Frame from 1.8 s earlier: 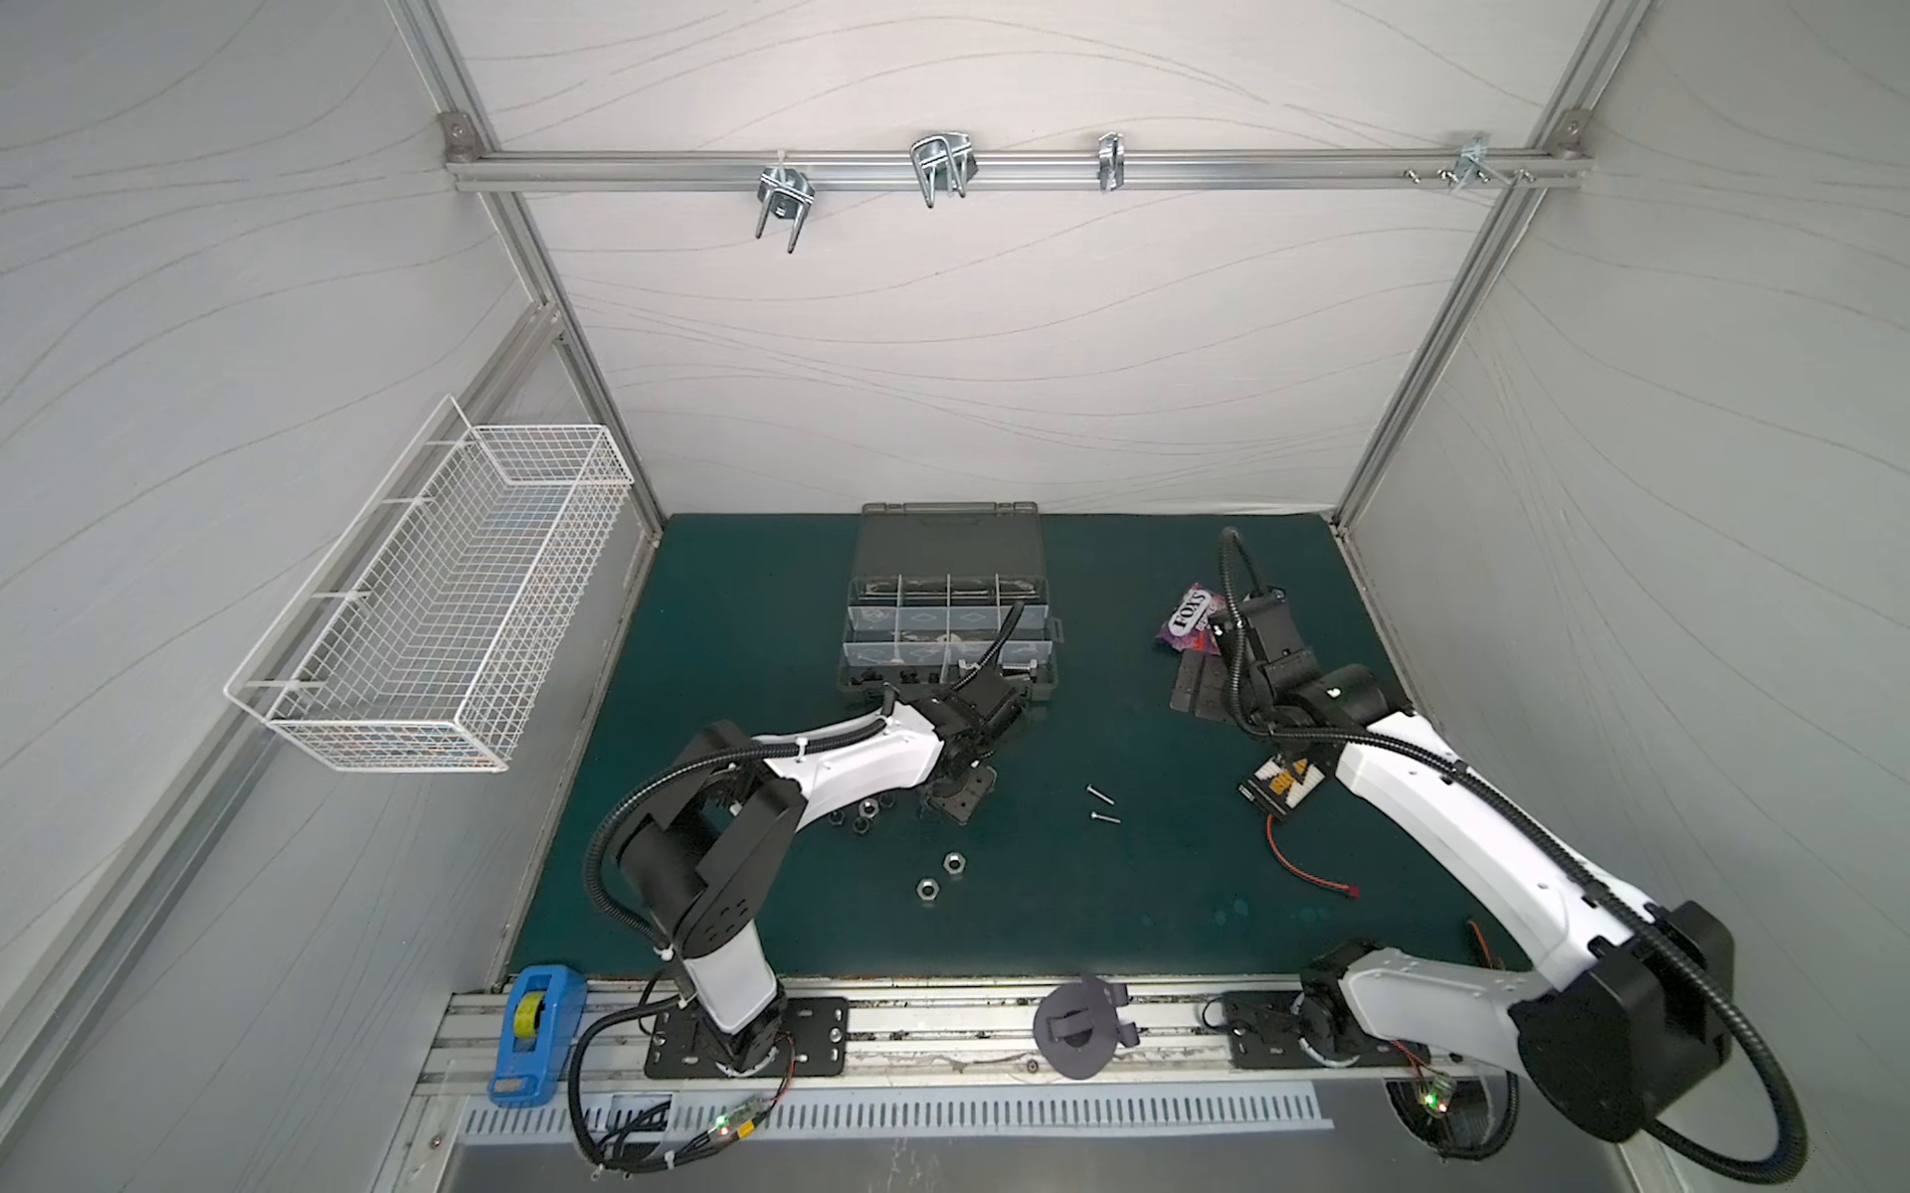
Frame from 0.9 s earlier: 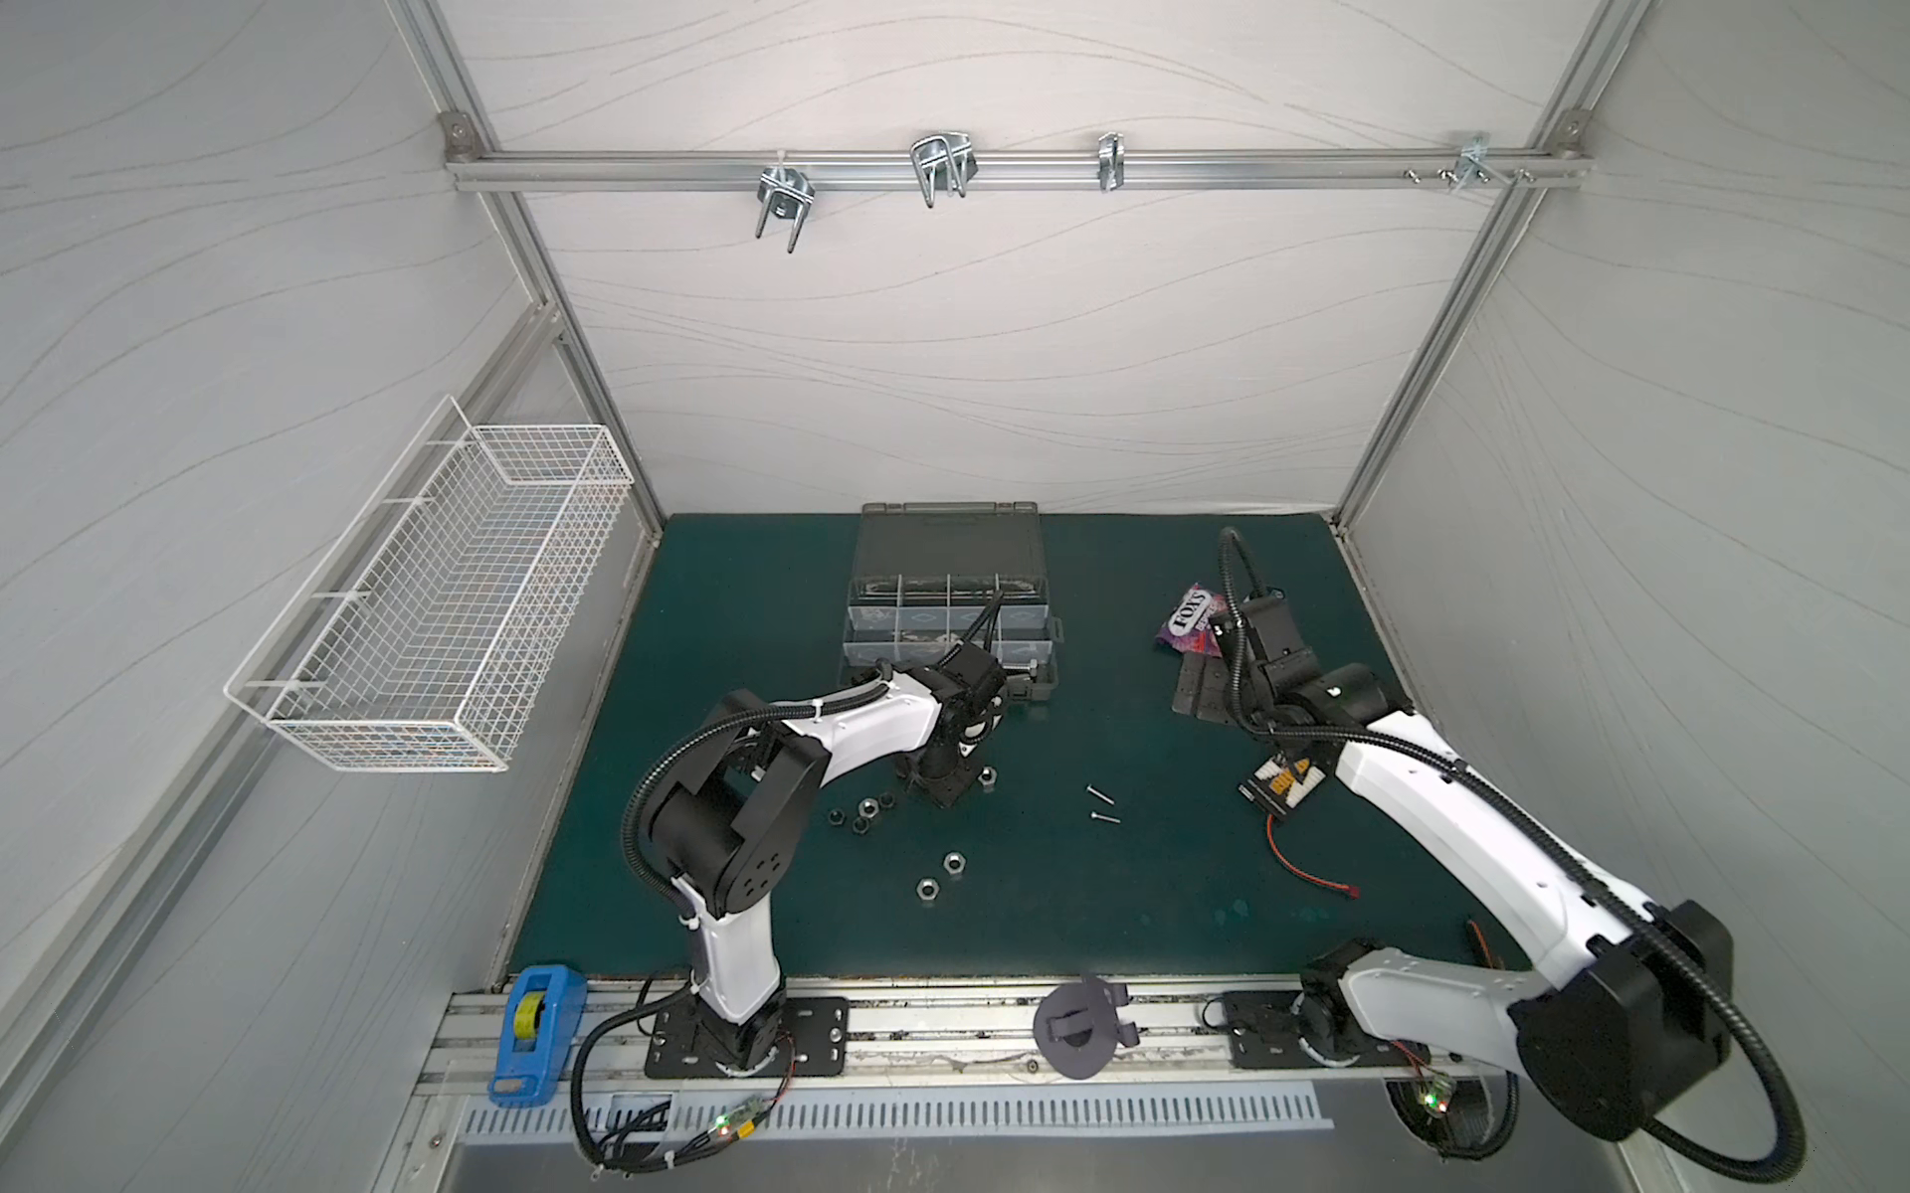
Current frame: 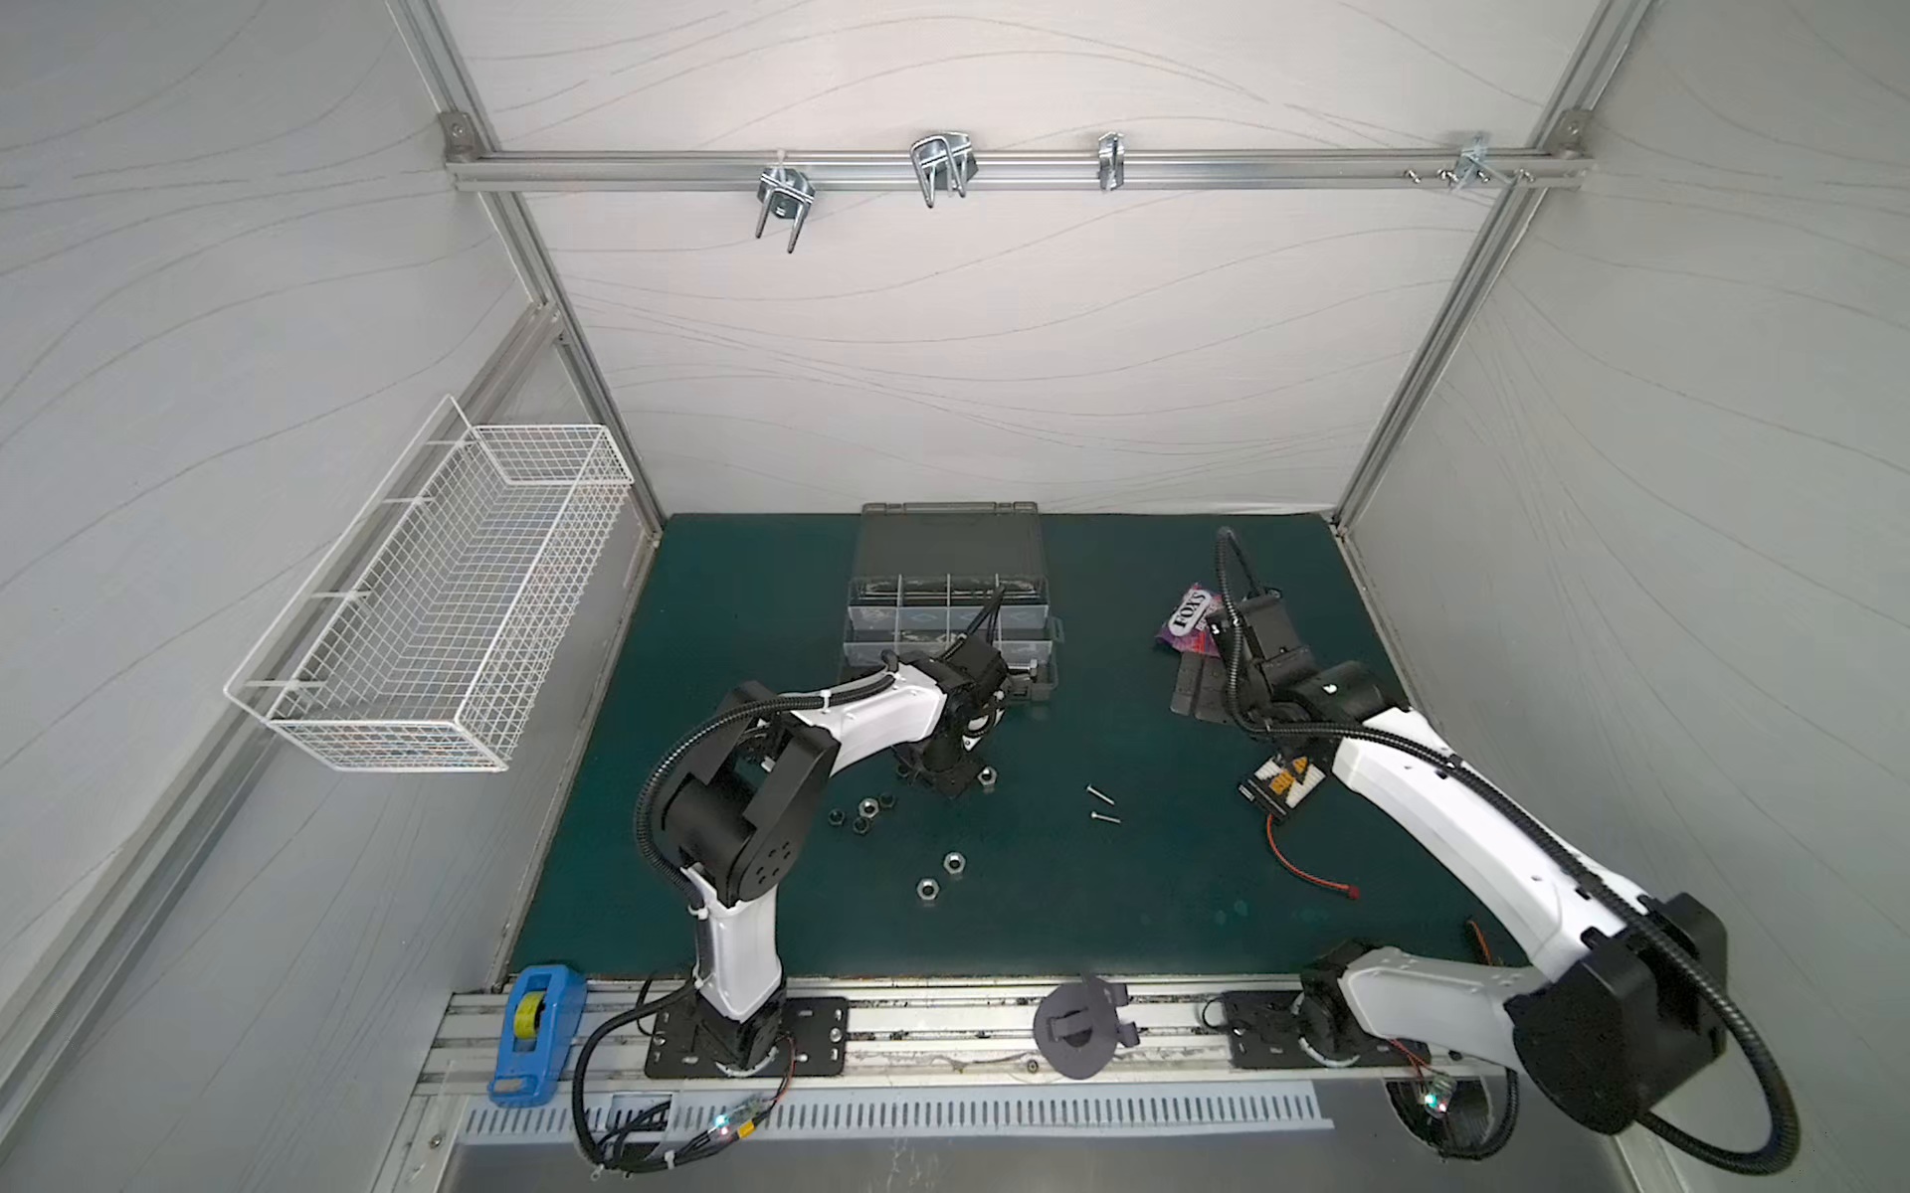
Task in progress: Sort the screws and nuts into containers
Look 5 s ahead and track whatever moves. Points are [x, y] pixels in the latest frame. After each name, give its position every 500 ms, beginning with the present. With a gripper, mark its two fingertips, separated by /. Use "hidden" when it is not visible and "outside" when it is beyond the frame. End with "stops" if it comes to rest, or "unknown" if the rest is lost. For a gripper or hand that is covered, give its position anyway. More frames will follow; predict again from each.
left gripper: [940, 787]/[949, 793] [945, 770]/[954, 776] [932, 717]/[943, 721] [909, 654]/[921, 657] [886, 626]/[898, 629] [875, 627]/[890, 629] [872, 633]/[891, 634] [868, 638]/[892, 638] [940, 706]/[962, 713] [1011, 778]/[1032, 791] [1056, 805]/[1076, 818]
right gripper: [1173, 710]/[1212, 722] [1173, 710]/[1212, 722] [1173, 710]/[1212, 722] [1173, 710]/[1212, 722] [1173, 710]/[1212, 722] [1173, 710]/[1212, 722] [1173, 710]/[1212, 722] [1173, 710]/[1212, 722] [1183, 720]/[1222, 732] [1199, 728]/[1236, 742] [1222, 724]/[1253, 744]

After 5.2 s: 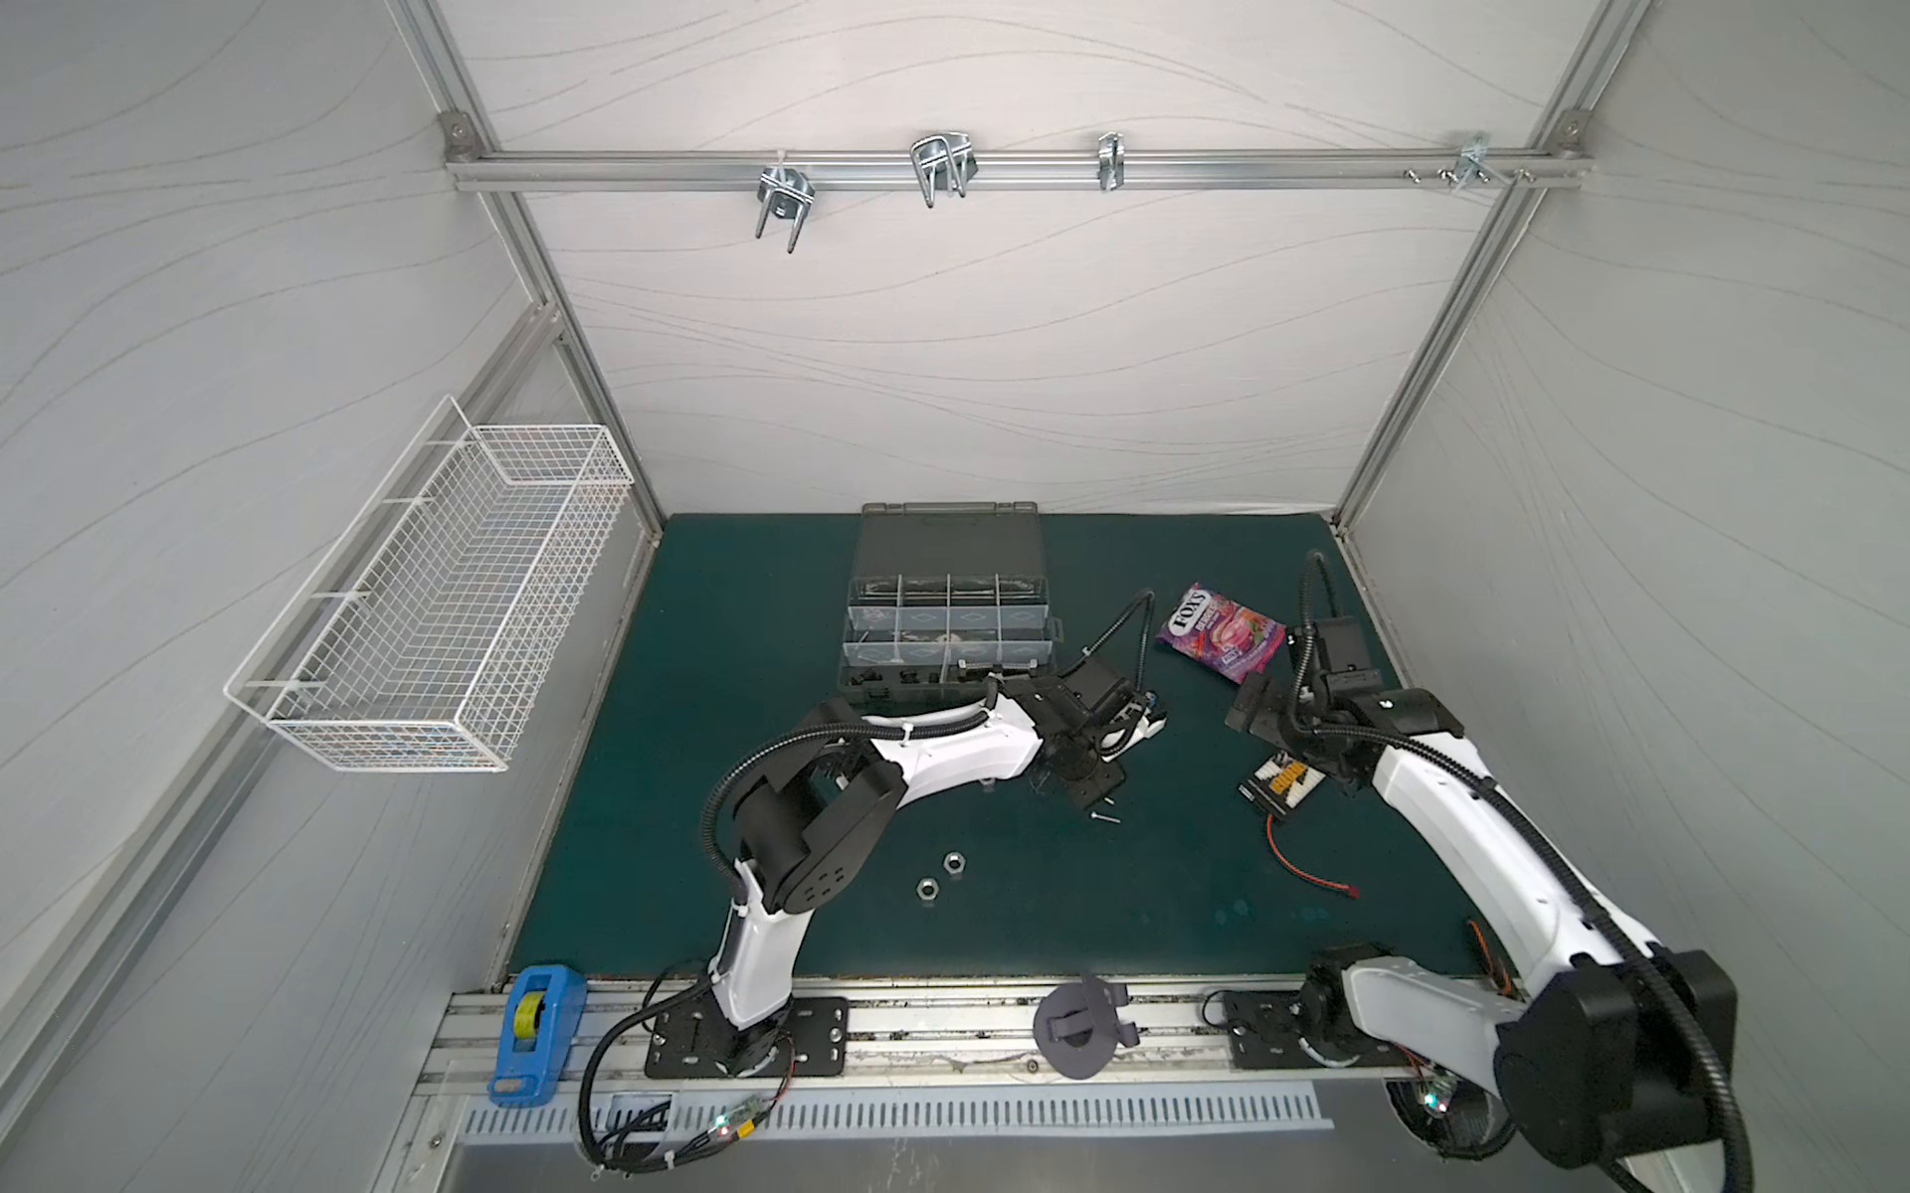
left gripper: [1068, 799]/[1086, 811] [1074, 802]/[1092, 814] [1077, 802]/[1092, 812] [1082, 805]/[1092, 811] [1080, 801]/[1089, 807] [1061, 778]/[1070, 784] [1006, 734]/[1016, 739] [926, 676]/[938, 678] [879, 634]/[891, 634] [859, 629]/[871, 629] [868, 635]/[889, 635]

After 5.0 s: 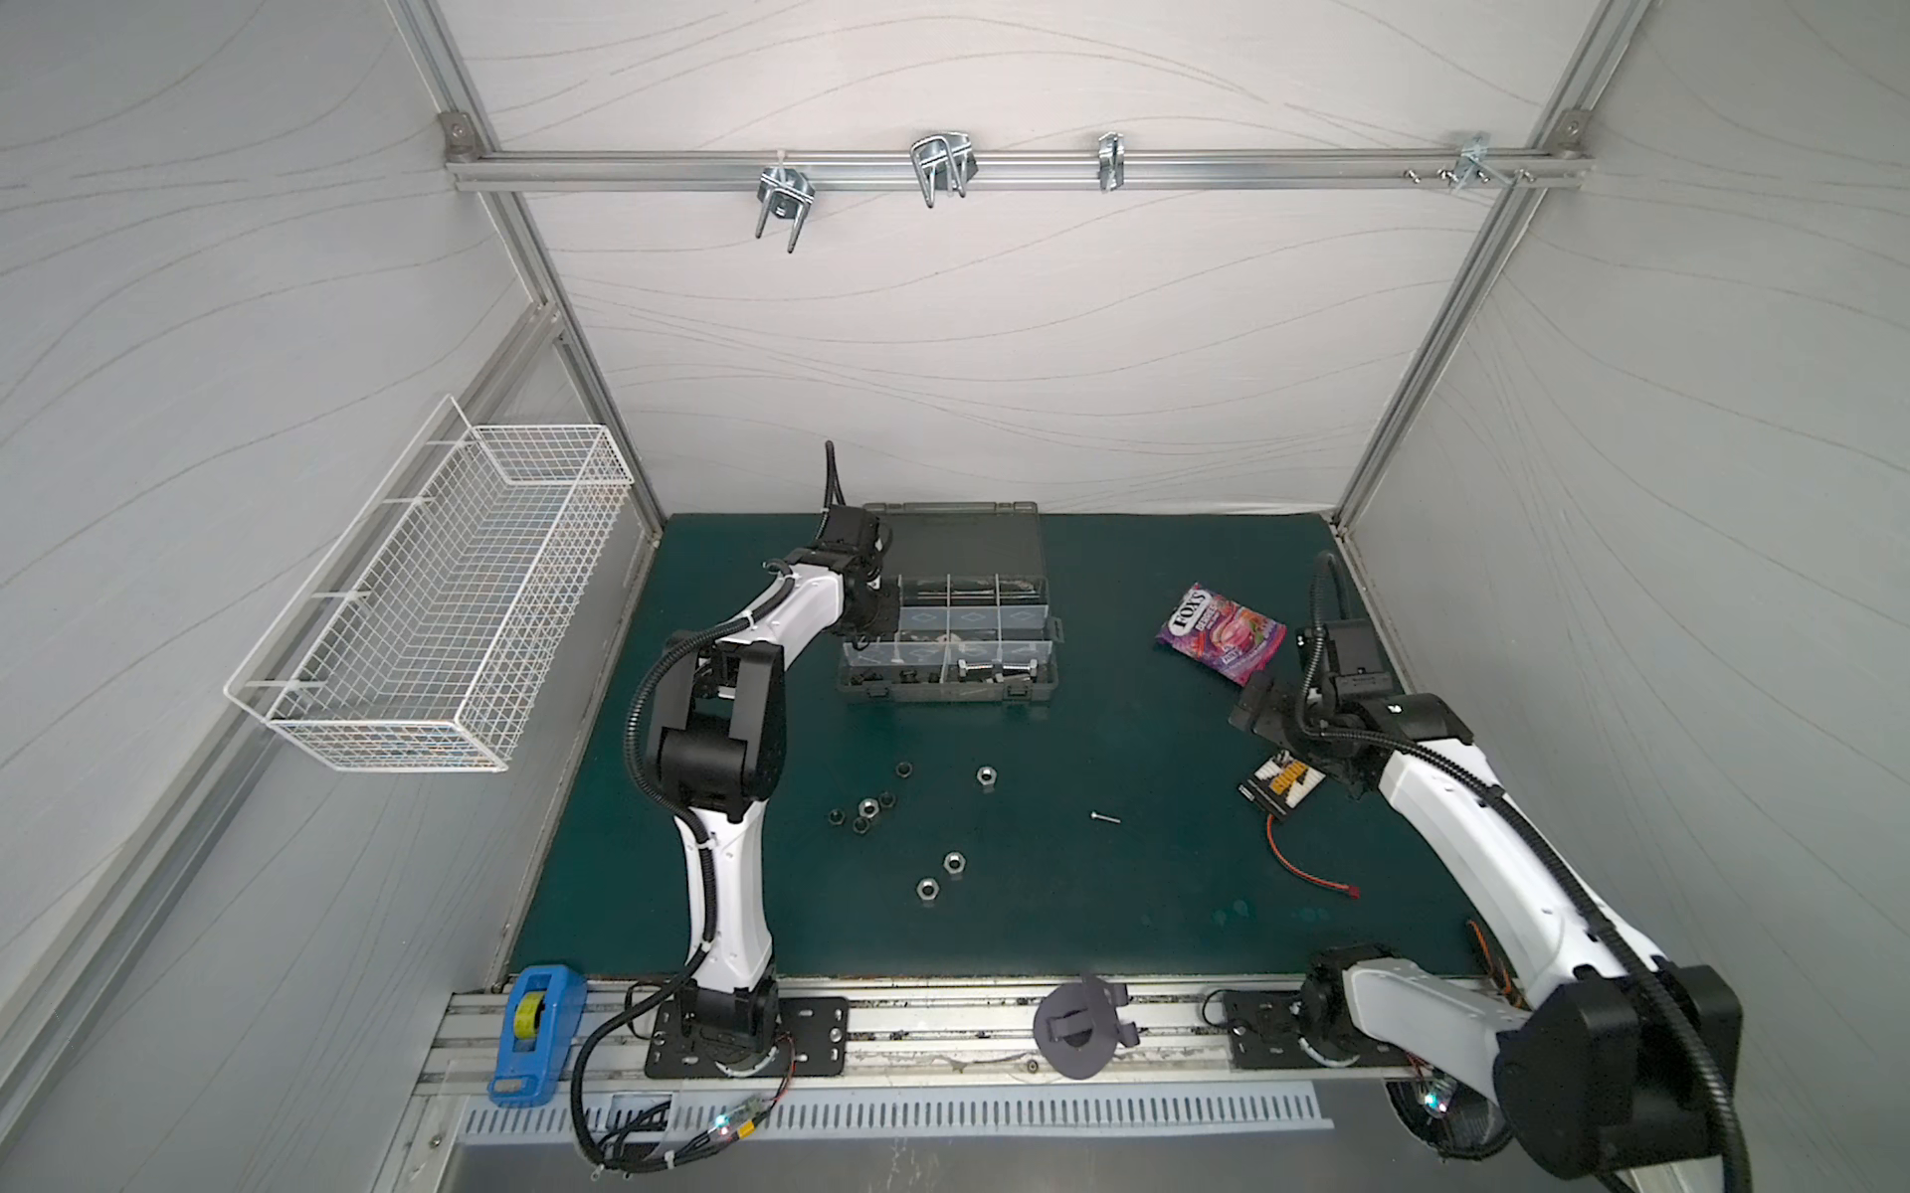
left gripper: [868, 635]/[889, 635] [874, 638]/[898, 641] [985, 737]/[1006, 752] [1047, 814]/[1065, 829] [1071, 826]/[1089, 838] [1074, 829]/[1092, 837] [1075, 827]/[1093, 836] [1078, 833]/[1095, 839] [1080, 837]/[1092, 840] [1073, 831]/[1085, 834] [1053, 811]/[1062, 816]

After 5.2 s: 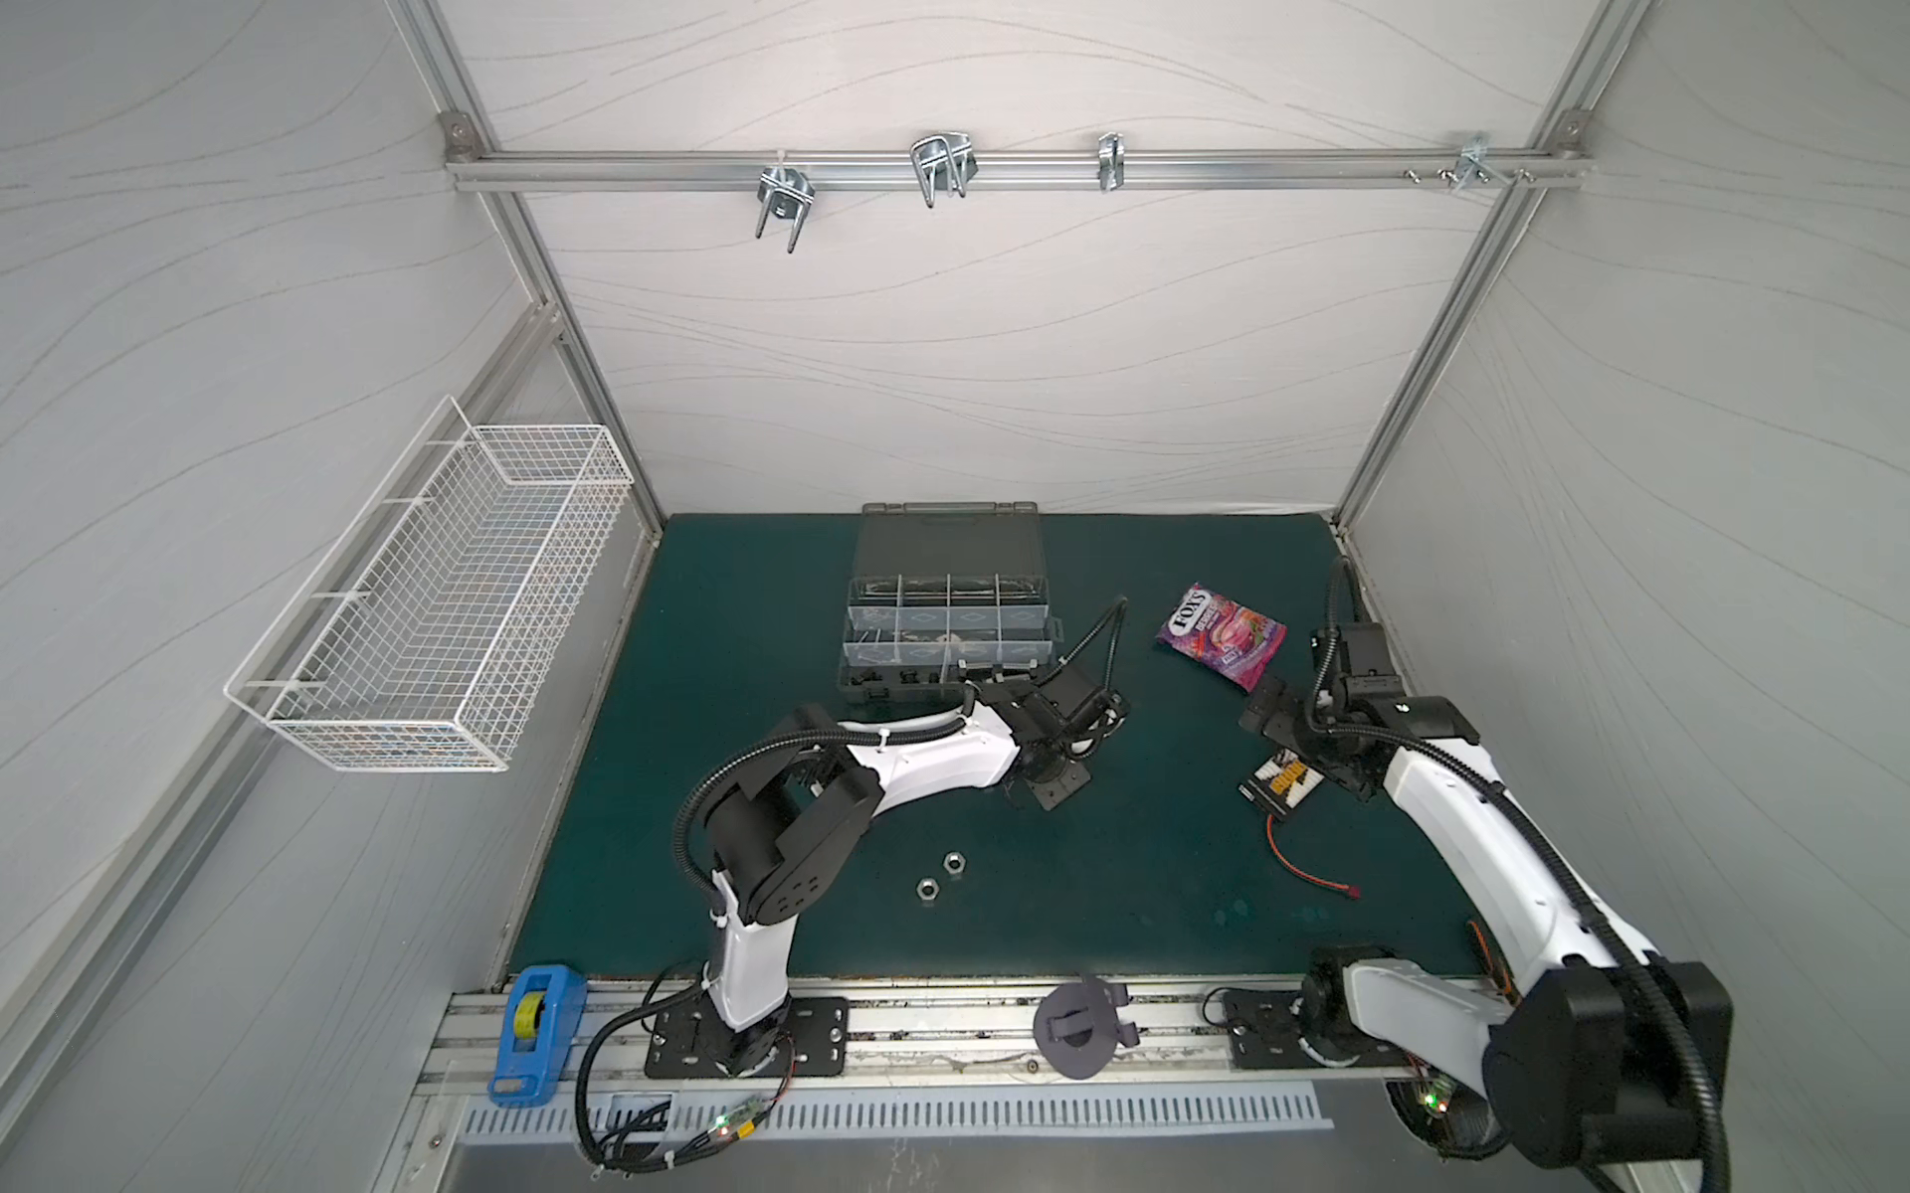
left gripper: [1045, 802]/[1054, 808] [997, 741]/[1007, 747] [923, 666]/[935, 669] [880, 635]/[892, 635] [865, 635]/[877, 635] [865, 635]/[889, 635] [869, 647]/[886, 636] [867, 719]/[881, 704] [844, 789]/[859, 772] [834, 811]/[848, 793] [831, 817]/[845, 799]
right gripper: [1238, 722]/[1268, 743] [1238, 722]/[1268, 743] [1238, 722]/[1268, 743] [1238, 720]/[1267, 742] [1238, 716]/[1265, 740] [1230, 704]/[1250, 734] [1162, 721]/[1161, 750] [1092, 736]/[1099, 766] [1013, 771]/[1029, 793] [981, 780]/[1001, 799] [972, 783]/[991, 798]

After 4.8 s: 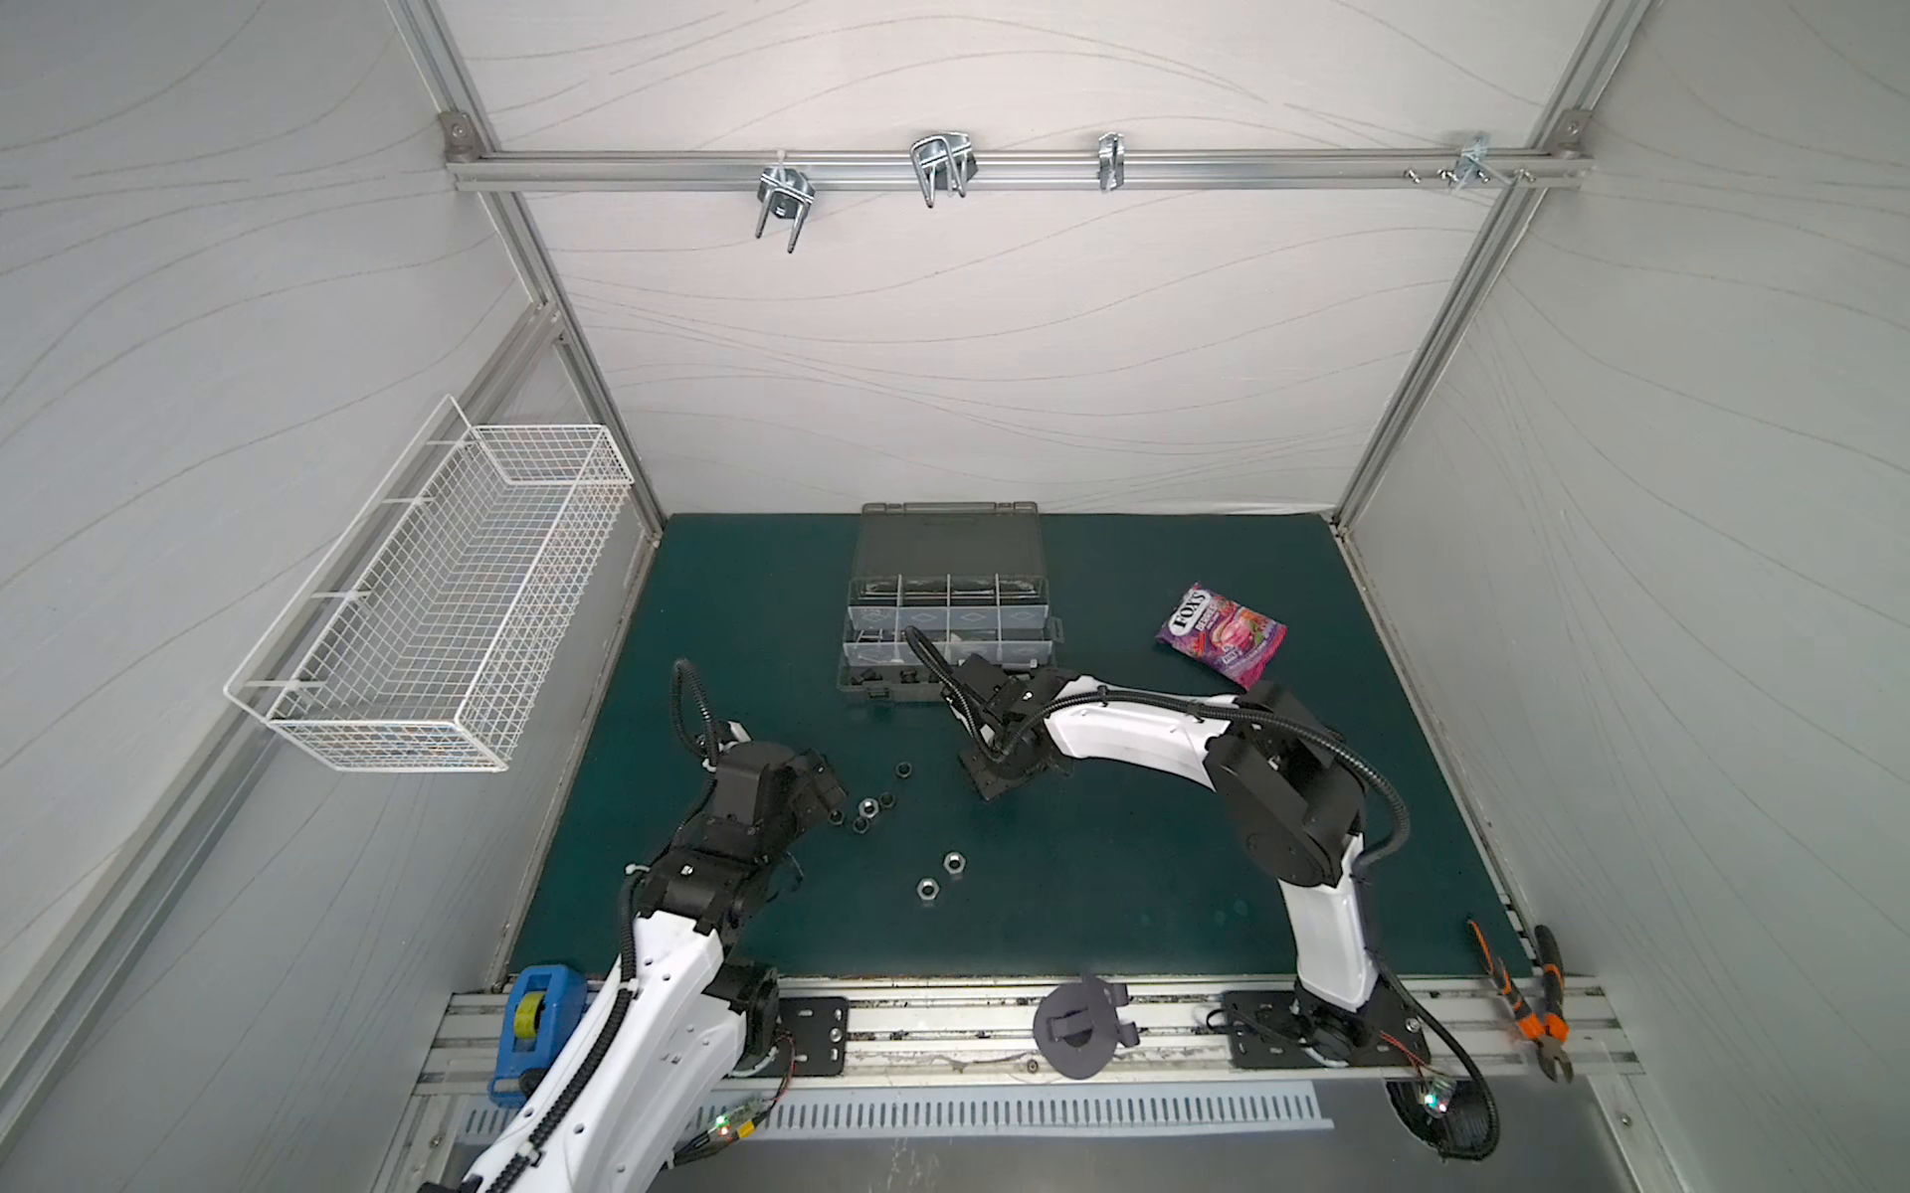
right gripper: [970, 781]/[991, 799] [974, 786]/[991, 797] [983, 753]/[998, 761] [1003, 669]/[1018, 673] [1012, 633]/[1027, 636] [1012, 632]/[1031, 635] [1012, 632]/[1035, 635] [996, 670]/[1018, 683] [983, 754]/[1004, 774] [956, 845]/[976, 863] [947, 874]/[967, 892]

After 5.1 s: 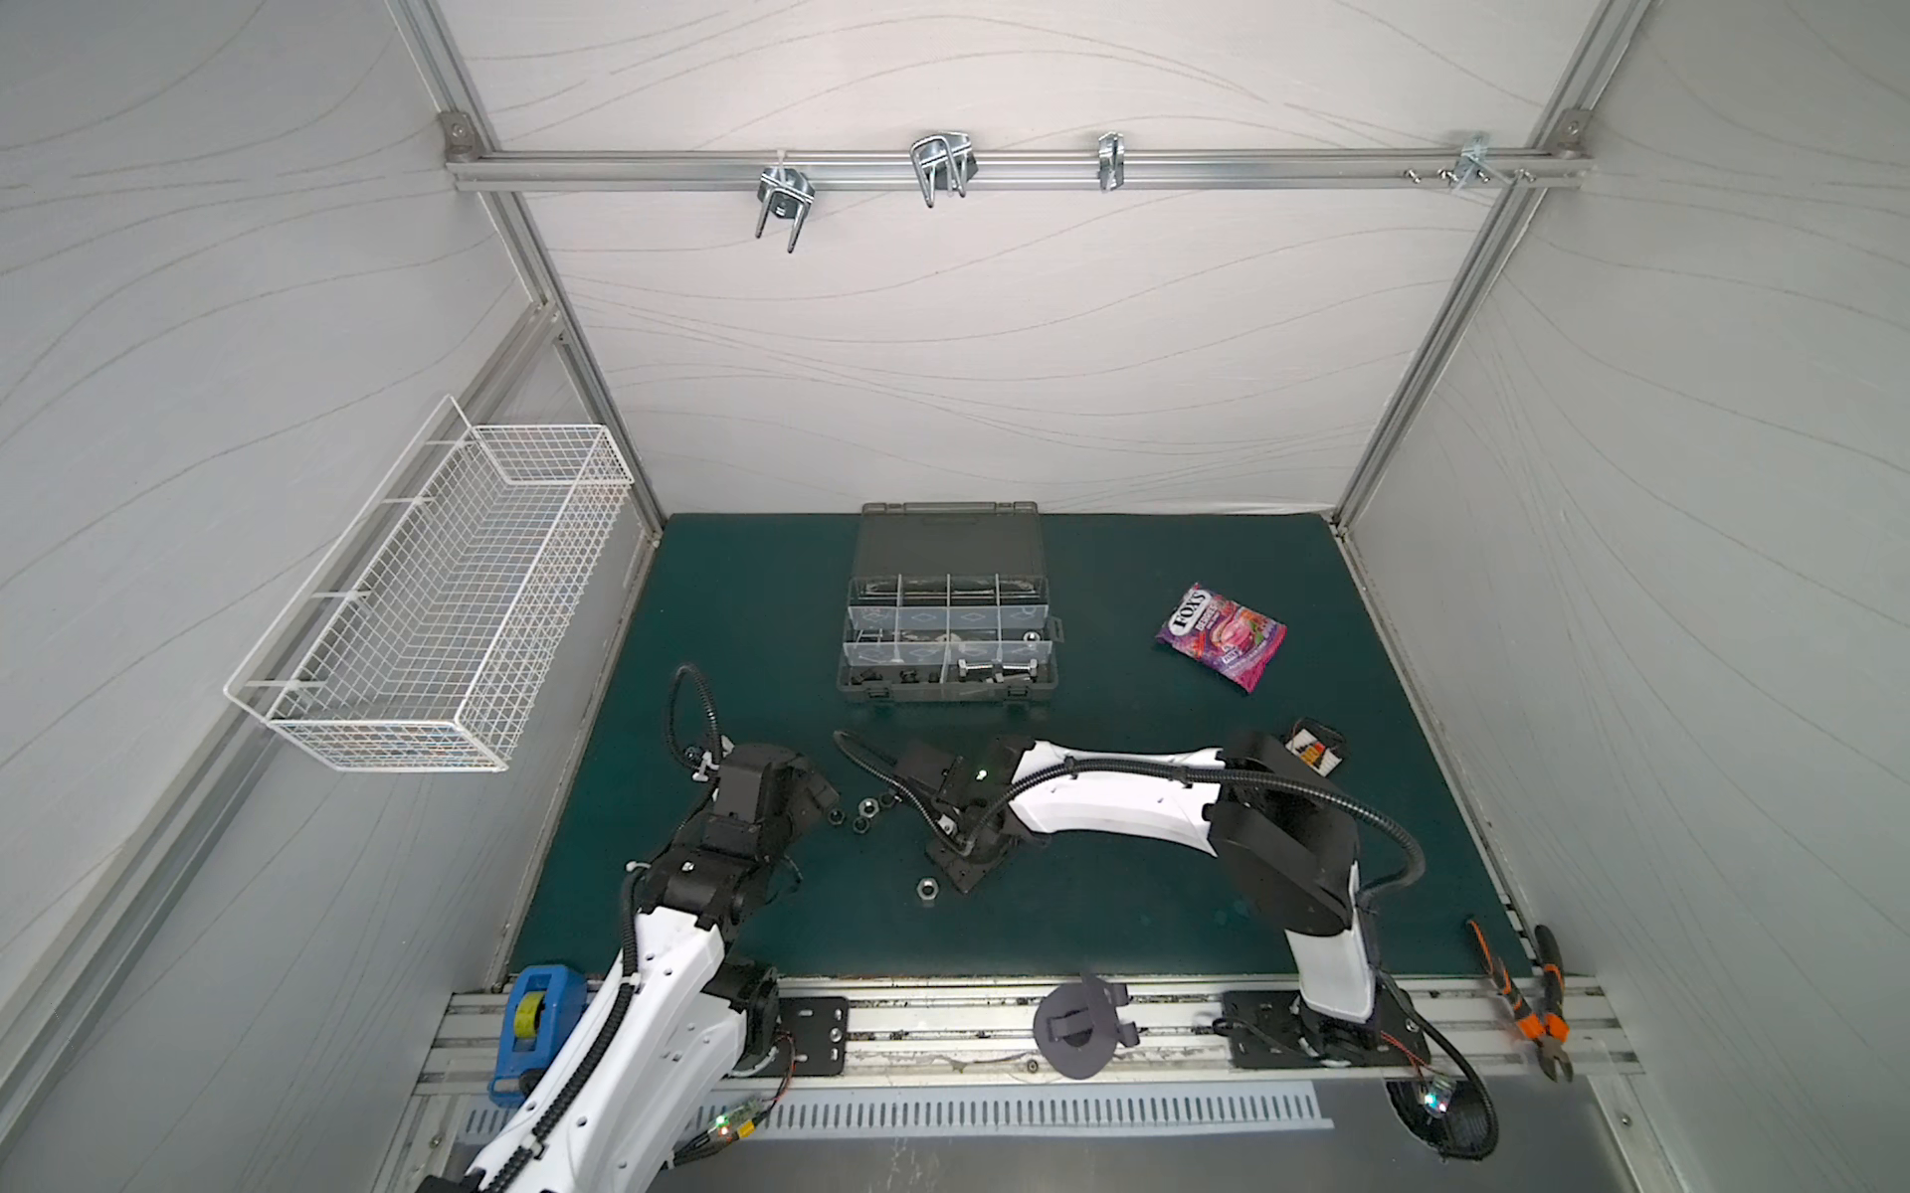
right gripper: [946, 877]/[967, 895] [940, 877]/[958, 892] [943, 883]/[958, 892] [973, 784]/[988, 793] [1004, 671]/[1018, 676] [1008, 636]/[1022, 639] [1006, 633]/[1024, 635] [989, 677]/[1013, 682] [948, 781]/[972, 798] [923, 850]/[945, 870] [910, 889]/[931, 907]

